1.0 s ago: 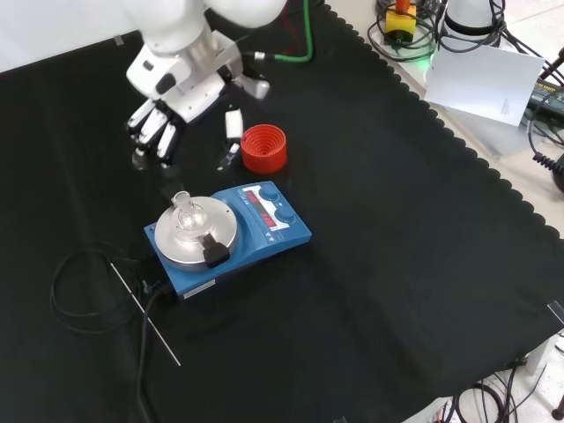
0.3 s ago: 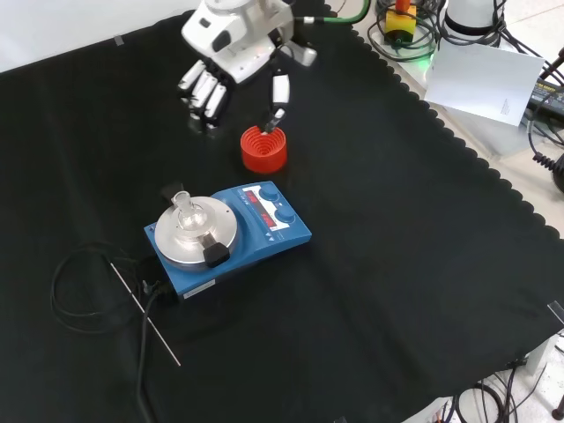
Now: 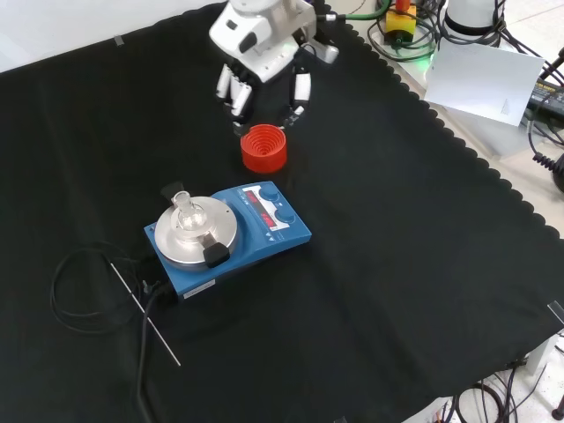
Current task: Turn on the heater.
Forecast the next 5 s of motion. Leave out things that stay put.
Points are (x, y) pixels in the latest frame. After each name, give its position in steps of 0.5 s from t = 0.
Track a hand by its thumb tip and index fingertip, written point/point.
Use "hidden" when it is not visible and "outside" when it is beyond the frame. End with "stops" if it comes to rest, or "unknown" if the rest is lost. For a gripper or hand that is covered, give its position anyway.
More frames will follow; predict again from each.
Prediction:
white five-fingered robot hand: (285, 126)/(241, 133) (301, 135)/(265, 147) (312, 150)/(276, 169) (315, 159)/(276, 185) (319, 167)/(279, 197) (320, 167)/(281, 198) (321, 172)/(284, 204) (320, 175)/(283, 207) stops

